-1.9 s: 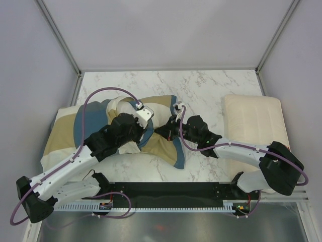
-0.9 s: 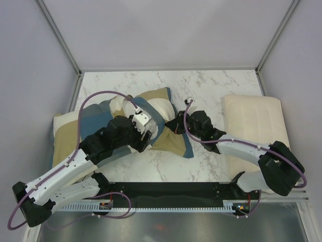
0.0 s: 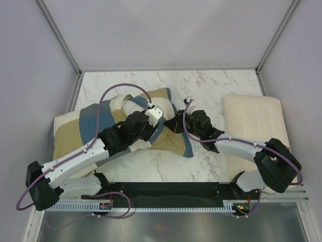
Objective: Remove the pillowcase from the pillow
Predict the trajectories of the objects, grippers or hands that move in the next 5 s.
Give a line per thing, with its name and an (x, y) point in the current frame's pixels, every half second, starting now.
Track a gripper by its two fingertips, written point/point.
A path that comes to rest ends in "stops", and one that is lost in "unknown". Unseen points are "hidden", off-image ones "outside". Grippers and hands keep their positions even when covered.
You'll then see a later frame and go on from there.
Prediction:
blue, tan and cream checked pillowcase: (111, 132) (110, 133) (108, 132) (124, 125) (123, 123) (119, 124) (119, 124) (120, 124) (122, 125) (118, 139) (117, 138)
white pillow: (104, 132) (102, 133) (98, 135) (116, 128) (112, 122) (109, 122) (108, 122) (108, 123) (106, 125) (100, 132) (101, 132)
robot's left gripper: (148, 124)/(154, 129) (146, 126)/(146, 126) (138, 130)/(138, 130) (124, 121)/(124, 121) (143, 115)/(155, 126) (148, 118)/(163, 132) (147, 123)/(158, 133) (147, 131)/(148, 131) (147, 132)/(147, 133) (142, 143)/(142, 143) (143, 143)/(144, 144)
robot's right gripper: (164, 124)/(164, 124) (164, 124)/(164, 124) (159, 122)/(159, 122) (177, 115)/(177, 115) (169, 125)/(169, 125) (162, 130)/(162, 130) (163, 129)/(163, 129) (169, 131)/(169, 131) (171, 119)/(171, 119) (199, 110)/(199, 110) (157, 122)/(169, 114)

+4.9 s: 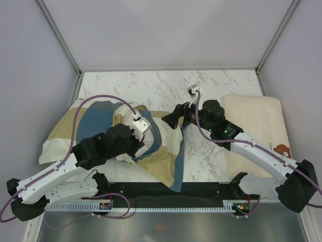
blue, tan and cream checked pillowcase: (117, 138) (116, 137) (113, 137) (111, 136) (112, 135) (114, 135) (124, 133) (131, 131) (134, 127) (137, 123) (135, 120)
white pillow: (101, 132) (99, 131) (96, 128) (95, 123) (96, 122) (98, 121) (108, 115) (114, 112) (120, 105) (127, 99) (128, 95)
robot's left gripper: (143, 143)/(143, 144) (143, 145)/(143, 145) (139, 139)/(139, 139) (133, 136)/(134, 136) (134, 136)/(134, 136) (138, 140)/(138, 140) (140, 140)/(140, 140) (140, 140)/(140, 140) (135, 128)/(136, 128) (135, 115)/(136, 115) (130, 108)/(131, 108)
robot's right gripper: (163, 117)/(175, 111) (144, 129)/(157, 122) (152, 125)/(152, 125) (152, 125)/(152, 125) (153, 125)/(153, 125) (153, 132)/(160, 129) (161, 132)/(161, 132) (165, 134)/(165, 134) (169, 136)/(169, 136) (169, 135)/(169, 135) (162, 137)/(162, 137)

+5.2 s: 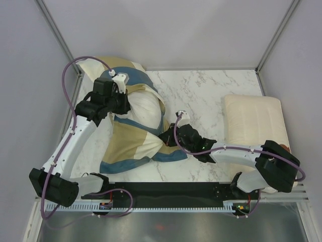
blue, tan and cream checked pillowcase: (133, 118) (129, 114) (132, 106) (140, 102) (135, 106) (131, 109) (134, 108) (139, 106) (139, 105) (137, 105) (137, 108)
white pillow: (128, 94) (125, 91) (126, 88) (131, 88) (129, 90) (127, 93) (127, 93) (127, 93) (126, 94) (127, 95) (130, 100)
robot's left gripper: (129, 106)/(129, 106) (124, 104)/(124, 104) (107, 71)/(107, 71) (111, 87)/(112, 87) (118, 100)/(118, 100) (122, 104)/(122, 104) (122, 104)/(123, 104) (124, 107)/(124, 107) (125, 108)/(125, 108) (127, 107)/(131, 109) (140, 90)/(157, 104)
robot's right gripper: (160, 138)/(160, 138) (155, 143)/(155, 143) (162, 164)/(162, 164) (166, 162)/(166, 162) (159, 136)/(175, 130) (152, 135)/(168, 130) (162, 128)/(162, 128) (179, 119)/(179, 119) (183, 112)/(183, 112) (182, 108)/(182, 108) (176, 108)/(176, 108)

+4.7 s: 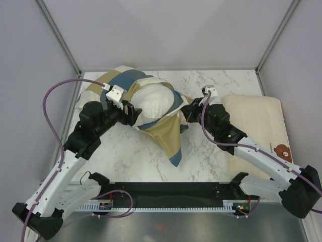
blue, tan and cream checked pillowcase: (136, 106) (137, 109) (142, 110) (142, 110) (138, 110) (128, 119) (126, 118) (124, 118) (128, 115) (140, 112) (143, 110)
white pillow: (128, 96) (131, 102) (133, 103) (132, 103) (126, 103) (115, 103) (113, 103) (113, 103) (112, 103) (121, 104) (125, 103)
robot's left gripper: (128, 101)/(142, 109) (151, 90)/(167, 104) (161, 107)/(166, 113) (154, 105)/(154, 105) (141, 108)/(141, 109) (131, 115)/(132, 115) (127, 114)/(128, 114) (128, 114)/(128, 115) (125, 113)/(125, 113) (124, 111)/(124, 111) (130, 111)/(130, 111)
robot's right gripper: (180, 107)/(180, 107) (179, 108)/(179, 108) (184, 113)/(184, 113) (190, 117)/(190, 117) (193, 112)/(197, 112) (179, 106)/(193, 100) (176, 135)/(186, 125) (171, 137)/(174, 134) (191, 115)/(191, 115) (203, 102)/(203, 102) (212, 103)/(212, 103)

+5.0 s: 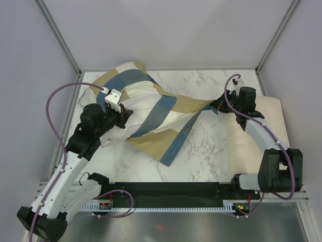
blue, tan and cream checked pillowcase: (143, 110) (138, 113) (133, 115) (131, 116) (129, 116) (127, 116) (125, 114) (119, 114) (115, 115) (116, 116) (126, 115)
white pillow: (126, 103) (123, 101) (119, 101) (117, 102) (117, 102) (116, 102) (113, 99) (105, 99) (103, 101) (106, 102) (114, 105)
robot's left gripper: (131, 110)/(131, 110) (133, 111)/(133, 111) (134, 114)/(135, 114) (133, 117)/(133, 117) (132, 119)/(132, 119) (131, 120)/(131, 120) (127, 117)/(127, 117) (113, 109)/(113, 109) (120, 110)/(120, 110) (120, 111)/(120, 111) (125, 112)/(125, 112)
robot's right gripper: (212, 103)/(212, 103) (188, 97)/(203, 95) (143, 119)/(159, 114) (144, 124)/(157, 121) (147, 130)/(162, 128) (149, 128)/(149, 128) (162, 134)/(162, 134) (182, 142)/(182, 142) (148, 129)/(163, 120) (154, 133)/(154, 133) (170, 123)/(170, 123)

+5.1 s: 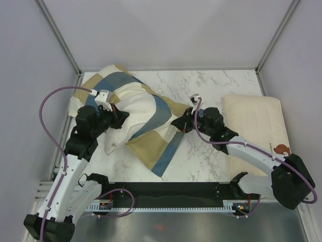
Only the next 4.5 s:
blue, tan and cream checked pillowcase: (130, 114) (117, 116) (125, 118) (126, 118) (126, 118) (125, 118) (124, 118) (123, 118) (125, 118) (128, 118)
white pillow: (117, 106) (102, 101) (109, 105) (109, 104) (109, 104) (108, 105) (107, 106) (107, 107) (110, 108) (115, 110)
robot's left gripper: (125, 112)/(126, 112) (105, 108)/(106, 108) (134, 111)/(135, 111) (136, 106)/(136, 106) (136, 106)/(136, 106) (136, 110)/(136, 110) (139, 113)/(139, 113) (137, 113)/(138, 113) (139, 113)/(139, 113) (148, 115)/(148, 115)
robot's right gripper: (173, 122)/(173, 122) (199, 116)/(199, 116) (169, 100)/(180, 98) (154, 120)/(166, 118) (149, 119)/(163, 117) (151, 120)/(163, 119) (157, 121)/(160, 122) (158, 120)/(158, 120) (163, 119)/(163, 119) (169, 115)/(169, 115)

